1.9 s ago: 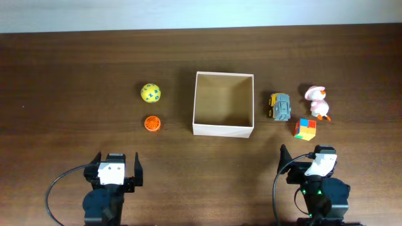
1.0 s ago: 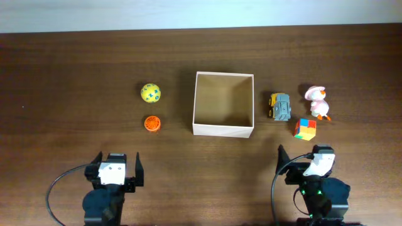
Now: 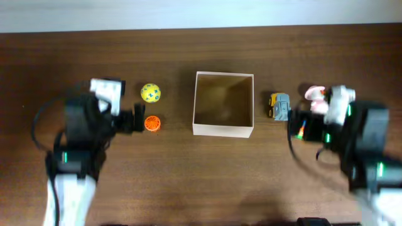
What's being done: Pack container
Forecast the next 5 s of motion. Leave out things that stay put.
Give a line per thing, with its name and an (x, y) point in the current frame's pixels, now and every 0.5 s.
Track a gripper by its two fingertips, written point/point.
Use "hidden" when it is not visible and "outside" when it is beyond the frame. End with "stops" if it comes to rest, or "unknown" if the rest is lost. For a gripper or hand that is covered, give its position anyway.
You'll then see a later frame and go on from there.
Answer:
grey and yellow toy truck: (280, 107) (280, 107) (280, 107) (280, 107) (281, 96) (273, 72) hidden (228, 108) stops
robot's left gripper: (109, 93)/(143, 99) (118, 87)/(148, 91) stops
robot's right gripper: (290, 111)/(323, 115) (276, 101)/(302, 105) (270, 108)/(290, 110) (274, 110)/(292, 111) (278, 111)/(287, 112) (269, 77)/(279, 77) (229, 99)/(238, 99) (231, 101)/(246, 102) (245, 78)/(271, 78) (315, 77)/(345, 84) (309, 104)/(328, 108)

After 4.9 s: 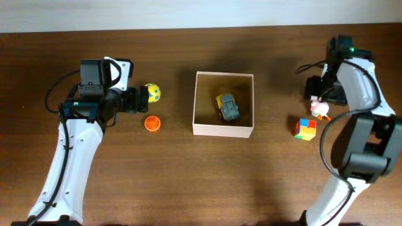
pink and white toy duck: (318, 103) (318, 103) (284, 64) (233, 89) (208, 102) stops
robot's right gripper: (309, 99)/(332, 103) (316, 107)/(318, 108) (288, 72)/(288, 72) (217, 97)/(217, 97) (203, 103)/(219, 102) (285, 70)/(314, 75) (295, 116)/(320, 122) (294, 129)/(313, 134) (296, 129)/(307, 133) (289, 96)/(302, 98) (238, 109)/(250, 108)

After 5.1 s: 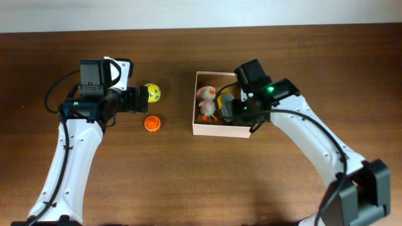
yellow ball with blue markings: (151, 93) (151, 93) (151, 93) (151, 93) (151, 93) (151, 94) (159, 97) (190, 103) (203, 114) (203, 119) (203, 120)
robot's left gripper: (117, 87)/(147, 91) (117, 87)/(147, 91) (118, 87)/(148, 91) (131, 80)/(159, 85) (137, 80)/(162, 82) (147, 91)/(159, 92) (151, 79)/(161, 81) (197, 81)/(207, 86) (204, 107)/(213, 113) (198, 98)/(222, 112) (161, 82)/(188, 93)
robot's right gripper: (236, 115)/(248, 114) (231, 117)/(250, 115) (251, 91)/(279, 91) (310, 89)/(342, 106) (318, 89)/(349, 109) stops

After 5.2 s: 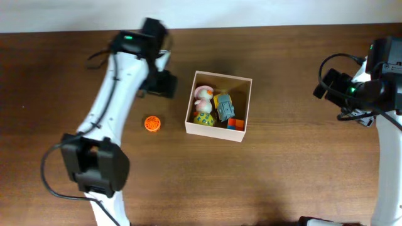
round orange toy: (152, 124) (152, 124) (153, 124) (153, 118) (151, 108) hidden hidden (239, 100) stops
robot's left gripper: (144, 85)/(171, 90) (147, 118)/(166, 119) (148, 123)/(165, 124) (149, 124)/(162, 126) (163, 78)/(177, 80) (219, 84)/(232, 91) (228, 81)/(251, 97) (179, 48)/(211, 59) (108, 48)/(146, 47) stops
robot's right gripper: (317, 89)/(348, 108) (317, 89)/(348, 108) (317, 89)/(348, 108) (317, 89)/(348, 108) (317, 89)/(348, 108) (317, 89)/(348, 108) (317, 89)/(348, 108) (317, 89)/(348, 108) (317, 89)/(348, 108) (308, 90)/(342, 106) (316, 96)/(354, 106)

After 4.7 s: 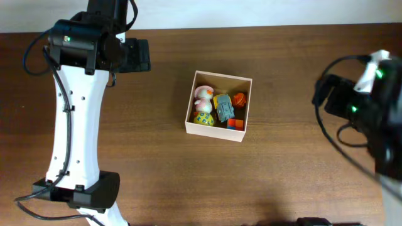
robot's left gripper: (108, 49)/(146, 47) (108, 49)/(146, 47) (108, 49)/(146, 47) (108, 49)/(146, 47) (108, 49)/(146, 47) (108, 49)/(146, 47) (109, 36)/(147, 33) (95, 104)/(132, 100) (98, 152)/(132, 147) (103, 158)/(135, 152) (100, 156)/(132, 150)
robot's right gripper: (320, 79)/(358, 92) (303, 129)/(337, 137) (286, 152)/(316, 156) stops

